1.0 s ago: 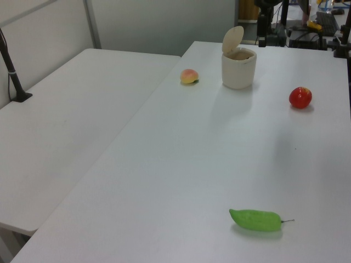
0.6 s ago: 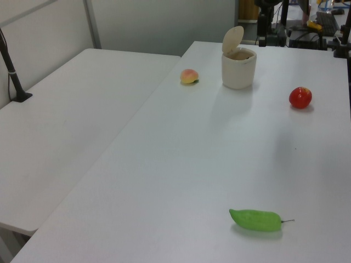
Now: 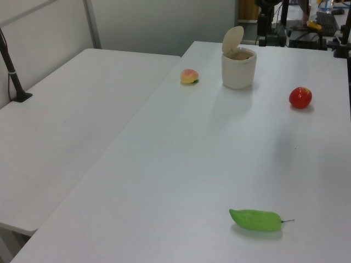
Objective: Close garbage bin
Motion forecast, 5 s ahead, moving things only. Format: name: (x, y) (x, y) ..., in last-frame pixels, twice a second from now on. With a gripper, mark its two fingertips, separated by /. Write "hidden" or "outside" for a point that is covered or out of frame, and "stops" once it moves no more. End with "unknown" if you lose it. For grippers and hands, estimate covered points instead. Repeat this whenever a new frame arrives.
white garbage bin lid: (233, 39) (233, 39) (233, 39) (233, 39) (233, 39) (233, 39) (233, 39) (233, 39) (233, 39) (235, 42) (237, 45)
gripper: (268, 35)/(263, 46) (267, 38)/(264, 47) (266, 44)/(266, 44) (265, 44)/(265, 44) (254, 31)/(254, 31) (247, 22)/(247, 22) (243, 14)/(242, 14) (237, 20)/(236, 20) (234, 27)/(234, 27) (234, 30)/(234, 30) (240, 40)/(240, 40)

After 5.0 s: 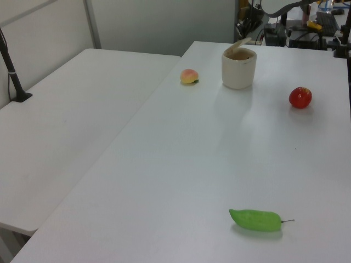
white garbage bin lid: (237, 45) (239, 51) (239, 53) stops
gripper: (241, 41)/(241, 41) (245, 49)/(245, 49) (243, 55)/(243, 55) (243, 57)/(243, 57) (243, 57)/(243, 57) (243, 57)/(243, 57) (243, 56)/(243, 56) (241, 47)/(241, 47) (241, 58)/(241, 58) (259, 54)/(259, 54) (261, 49)/(259, 54)

